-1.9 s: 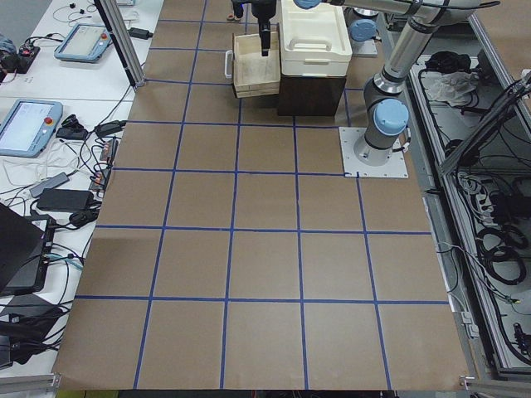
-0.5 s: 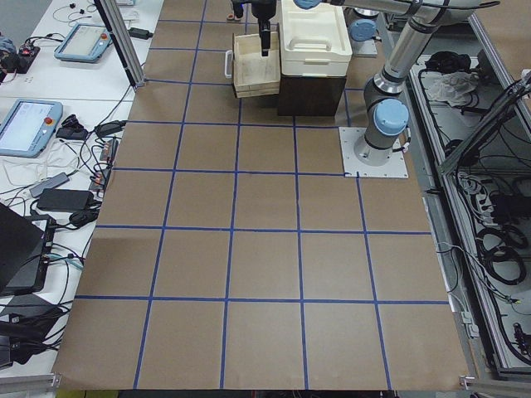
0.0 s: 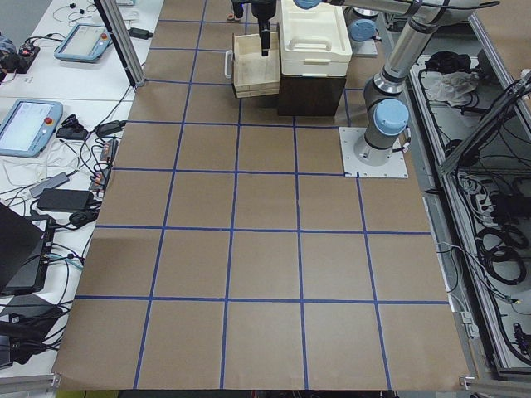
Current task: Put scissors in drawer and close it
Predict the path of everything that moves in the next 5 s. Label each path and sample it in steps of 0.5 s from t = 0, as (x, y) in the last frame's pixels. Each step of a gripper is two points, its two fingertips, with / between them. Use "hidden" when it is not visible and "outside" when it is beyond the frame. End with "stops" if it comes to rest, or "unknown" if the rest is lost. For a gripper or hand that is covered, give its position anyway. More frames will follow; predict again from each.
robot's right gripper: outside outside outside outside outside outside outside outside (241, 2)/(226, 3) stops

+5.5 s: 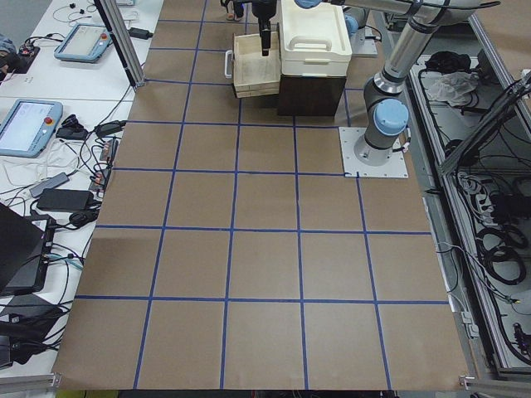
orange-handled scissors: (233, 16) (233, 16) (235, 15) (232, 5) (231, 1) (232, 1) (235, 9) (240, 22) (246, 37) (252, 53) (254, 61)
robot's right gripper: (241, 5)/(228, 7) (240, 6)/(231, 8) (238, 5)/(232, 6) outside outside outside outside (243, 18)/(236, 17) (252, 37)/(245, 36) (257, 52)/(250, 51) (260, 60)/(253, 60)

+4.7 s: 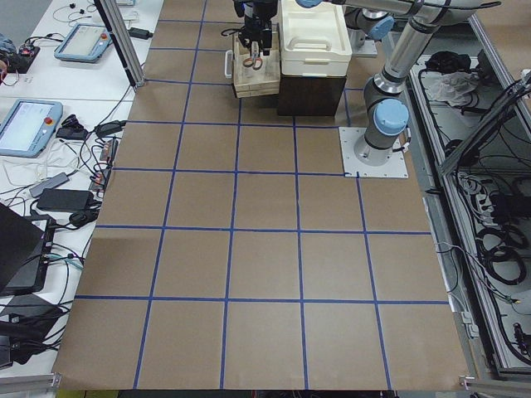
orange-handled scissors: (254, 58) (254, 63) (255, 68) stops
robot's left gripper: (266, 56)/(264, 39) (266, 56)/(264, 39) (266, 56)/(264, 39) (266, 56)/(264, 39) (266, 56)/(264, 39) (254, 58)/(251, 41) (232, 57)/(230, 41) (213, 66)/(213, 51) (202, 76)/(203, 62) (201, 80)/(202, 66) (210, 79)/(210, 65)
robot's right gripper: (258, 56)/(251, 55) (260, 61)/(252, 60) (258, 48)/(239, 42) (244, 23)/(229, 11) (241, 8)/outside outside stops

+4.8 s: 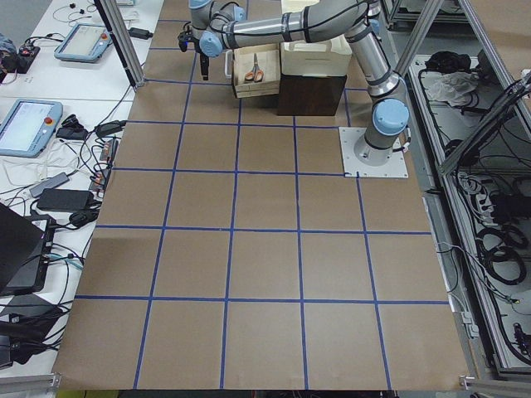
orange-handled scissors: (255, 70) (261, 70) (267, 69) (273, 69) hidden hidden hidden hidden hidden hidden hidden
wooden drawer with white handle: (256, 65) (262, 64) (269, 64) (276, 63) (289, 62) (300, 61) stops
robot's left gripper: (206, 80)/(206, 66) (218, 79)/(217, 66) (232, 74)/(231, 61) (244, 70)/(243, 57) (260, 71)/(258, 58) (271, 68)/(269, 55) (254, 67)/(253, 53) (232, 52)/(235, 37) (240, 52)/(242, 36) (246, 63)/(246, 46) (257, 65)/(256, 48)

